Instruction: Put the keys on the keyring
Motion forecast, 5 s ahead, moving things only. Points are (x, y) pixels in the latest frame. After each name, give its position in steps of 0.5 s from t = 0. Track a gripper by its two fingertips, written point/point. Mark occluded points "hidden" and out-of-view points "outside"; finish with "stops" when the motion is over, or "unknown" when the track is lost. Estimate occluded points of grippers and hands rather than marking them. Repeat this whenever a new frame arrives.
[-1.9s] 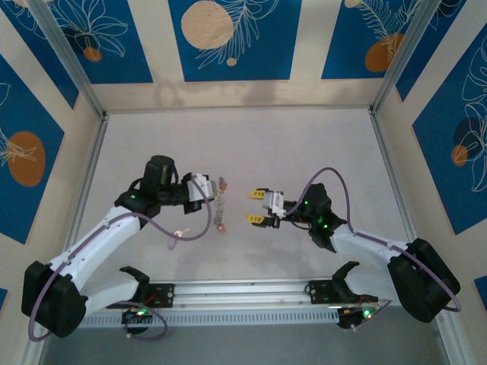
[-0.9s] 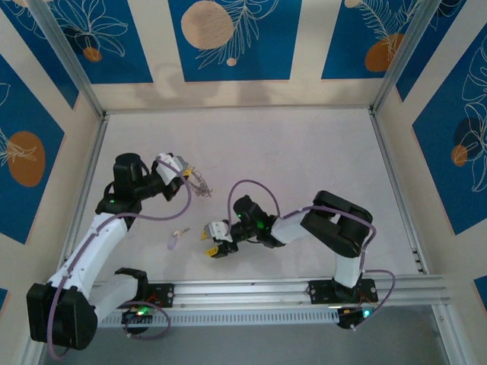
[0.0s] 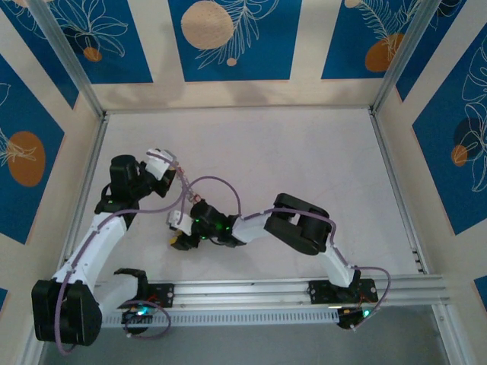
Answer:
key with lilac tag: hidden hidden (220, 217) (220, 217) hidden hidden hidden (221, 227) (224, 232) hidden hidden
robot's right gripper: (171, 241)/(173, 228) (182, 237)/(188, 226) (231, 214)/(239, 209) (230, 213)/(234, 202) (221, 215)/(218, 204) (218, 220)/(215, 211) (219, 222)/(216, 214) (221, 230)/(220, 227) (218, 233)/(214, 224) (222, 234)/(218, 223) (222, 227)/(222, 224)

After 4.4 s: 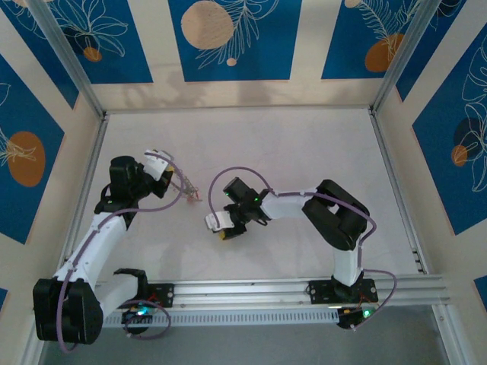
robot's right gripper: (221, 234)/(217, 224) (222, 229)/(221, 225) (224, 219)/(224, 216) (228, 225)/(225, 218) (221, 221)/(218, 216) (223, 226)/(220, 219) (223, 228)/(219, 221) (219, 223)/(216, 217) (216, 218)/(214, 214) (211, 221)/(208, 215) (216, 234)/(215, 232)

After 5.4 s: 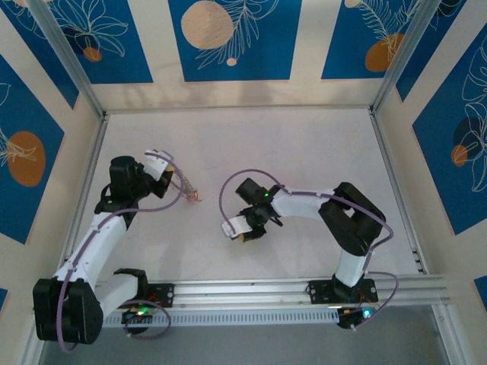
robot's right gripper: (242, 238)/(240, 233) (243, 213)/(247, 206) (252, 228)/(259, 233) (246, 227)/(251, 233) (245, 227)/(251, 231) (250, 231)/(253, 233) (252, 228)/(253, 228) (247, 230)/(252, 232) (247, 230)/(249, 230) (246, 221)/(246, 221) (248, 225)/(254, 226)

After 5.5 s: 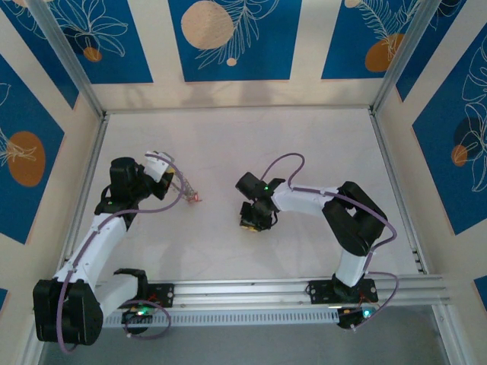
key with lilac tag: (252, 229) (248, 229) (246, 227) hidden hidden (240, 218) (241, 217) (244, 210) (257, 197) stops
robot's right gripper: (245, 226)/(250, 227) (239, 226)/(248, 228) (241, 225)/(245, 226) (242, 222)/(243, 222) (244, 215)/(244, 215) (244, 221)/(249, 223) (239, 220)/(247, 223) (247, 212)/(255, 214) (258, 185)/(265, 184) (249, 192)/(257, 189) (257, 196)/(265, 197)

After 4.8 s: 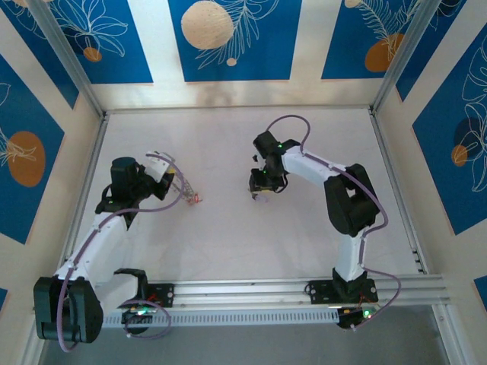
large metal keyring with red tags: (183, 181) (183, 181) (183, 181) (183, 181) (184, 181) (193, 191) (206, 205) (219, 219) (224, 223) stops
key with lilac tag: (258, 196) (258, 196) (258, 196) (258, 196) (254, 197) hidden hidden hidden hidden hidden (233, 205)
robot's left gripper: (172, 170)/(172, 170) (172, 170)/(172, 170) (172, 170)/(172, 170) (173, 170)/(173, 170) (173, 170)/(173, 170) (191, 181)/(191, 181) (216, 204)/(216, 204) (221, 210)/(221, 210) stops
robot's right gripper: (254, 190)/(262, 190) (256, 199)/(264, 200) (254, 197)/(261, 198) (255, 198)/(259, 199) (256, 199)/(257, 199) (259, 195)/(259, 195) (250, 206)/(250, 205) (235, 214)/(235, 213) (229, 210)/(230, 210) (229, 209)/(229, 209) (229, 206)/(230, 205)

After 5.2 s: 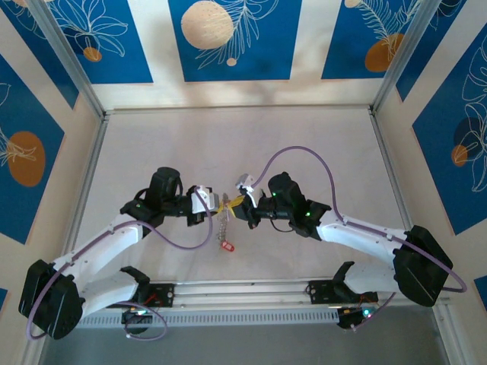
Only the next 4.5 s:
large metal keyring with red tags: (224, 221) (226, 219) (227, 219) (228, 220) (229, 221) (230, 223) (231, 225) stops
robot's right gripper: (230, 205)/(230, 205) (230, 205)/(231, 205) (233, 204)/(234, 204) (233, 205)/(234, 205) (237, 204)/(240, 198) (235, 217)/(237, 207) (232, 218)/(233, 211) (232, 214)/(233, 213) (236, 213)/(236, 212) (237, 213)/(237, 212)

